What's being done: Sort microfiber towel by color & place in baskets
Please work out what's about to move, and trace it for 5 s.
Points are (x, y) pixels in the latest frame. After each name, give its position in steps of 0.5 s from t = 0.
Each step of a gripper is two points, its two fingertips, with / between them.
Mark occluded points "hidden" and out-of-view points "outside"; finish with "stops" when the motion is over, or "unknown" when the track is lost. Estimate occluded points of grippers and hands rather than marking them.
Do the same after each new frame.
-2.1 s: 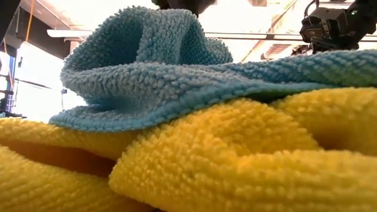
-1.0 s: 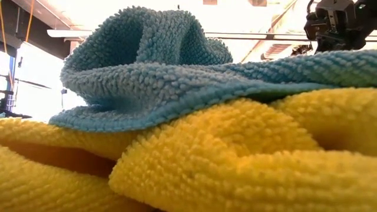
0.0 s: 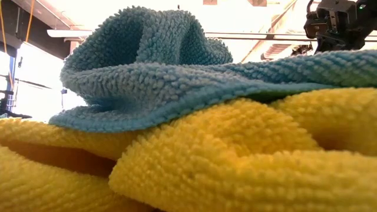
teal microfiber towel: hidden (28, 48) hidden (103, 103) (101, 109) hidden hidden hidden hidden hidden hidden
robot's left gripper: outside outside (117, 25)/(117, 25) (107, 65)/(107, 65) (107, 99)/(107, 99) (101, 117)/(106, 116) (99, 95)/(106, 94) (111, 60)/(118, 57) (112, 57)/(116, 53) (99, 70)/(99, 64) (89, 73)/(88, 68)
robot's right gripper: (305, 87)/(305, 87) (305, 87)/(305, 87) (298, 85)/(298, 85) (292, 81)/(292, 81) (291, 81)/(291, 81) (290, 87)/(290, 87) (292, 89)/(292, 89) (297, 94)/(297, 94) (305, 63)/(305, 63) outside outside

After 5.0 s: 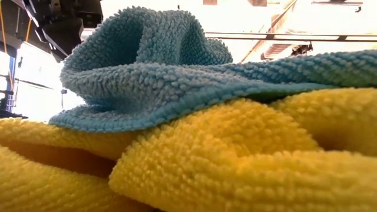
robot's left gripper: (89, 73)/(88, 68) (93, 68)/(92, 61) (93, 48)/(92, 40) (91, 46)/(89, 38) (83, 41)/(81, 32) (76, 47)/(75, 39) (83, 50)/(82, 43) (90, 53)/(91, 47) stops
robot's right gripper: outside outside outside outside outside outside (144, 17)/(144, 17) (131, 80)/(131, 80) (133, 95)/(135, 96) (151, 75)/(157, 80) (158, 84)/(159, 84)

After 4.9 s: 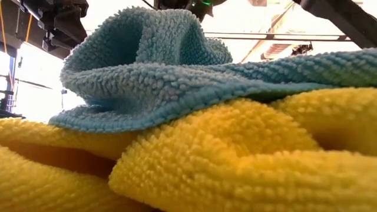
yellow microfiber towel: hidden hidden hidden hidden hidden hidden hidden hidden hidden (205, 56) (204, 47)
robot's left gripper: (91, 54)/(93, 48) (110, 64)/(115, 61) (126, 97)/(133, 96) (122, 123)/(129, 122) (125, 85)/(132, 83) (112, 74)/(118, 72) (97, 68)/(100, 64) (76, 71)/(78, 66) (74, 69)/(74, 64) (75, 69)/(75, 64) (77, 70)/(79, 64)
robot's right gripper: (157, 83)/(158, 83) (214, 66)/(214, 66) (256, 64)/(256, 64) (263, 72)/(263, 72) (261, 71)/(261, 71) (251, 69)/(251, 69) (233, 83)/(233, 83) (205, 108)/(217, 112) (201, 126)/(207, 128) (197, 43)/(198, 43) (198, 19)/(198, 19)

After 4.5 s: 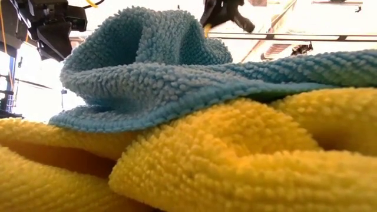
yellow microfiber towel: (205, 56) (204, 47) (203, 38) (195, 32) (212, 56) (223, 44) hidden hidden hidden hidden hidden
robot's left gripper: (75, 69)/(75, 64) (77, 70)/(79, 64) (81, 70)/(86, 66) stops
robot's right gripper: (197, 43)/(198, 43) (198, 19)/(198, 19) (203, 12)/(203, 12) (200, 3)/(200, 3) (212, 41)/(212, 41) (231, 11)/(231, 11) (200, 39)/(200, 39) (207, 68)/(207, 68) (197, 95)/(197, 95) (187, 125)/(187, 125) (191, 112)/(196, 114)

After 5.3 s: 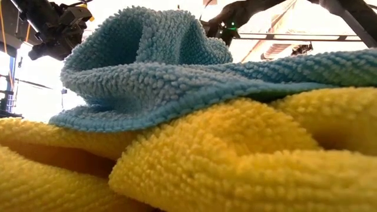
robot's left gripper: (83, 70)/(88, 66) (83, 70)/(88, 66) (83, 70)/(88, 66) (82, 71)/(87, 67) (82, 70)/(86, 67) (80, 71)/(84, 67) (91, 78)/(95, 74) (134, 56)/(137, 55) (197, 69)/(201, 65) (215, 111)/(223, 107) (201, 151)/(204, 151)
robot's right gripper: (198, 101)/(204, 103) (203, 135)/(208, 136) (201, 107)/(206, 108) (214, 86)/(220, 88) (246, 68)/(250, 72) (298, 75)/(298, 75) (359, 79)/(359, 79) (369, 80)/(369, 80) (351, 77)/(351, 77) (349, 76)/(349, 76) (343, 75)/(343, 75)

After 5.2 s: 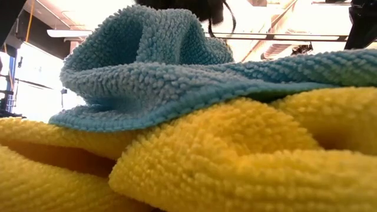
teal microfiber towel: hidden hidden (130, 26) hidden (87, 98) (88, 107) stops
robot's left gripper: (194, 129)/(194, 129) (159, 26)/(159, 26) outside (101, 35)/(101, 35) (105, 98)/(105, 98) (108, 117)/(111, 117) (106, 95)/(113, 95) (103, 70)/(110, 68) (105, 105)/(112, 104) (105, 121)/(112, 121) (110, 98)/(117, 96)
robot's right gripper: (342, 74)/(342, 74) (329, 71)/(329, 71) (304, 72)/(304, 72) (290, 76)/(290, 76) (281, 77)/(281, 77) stops

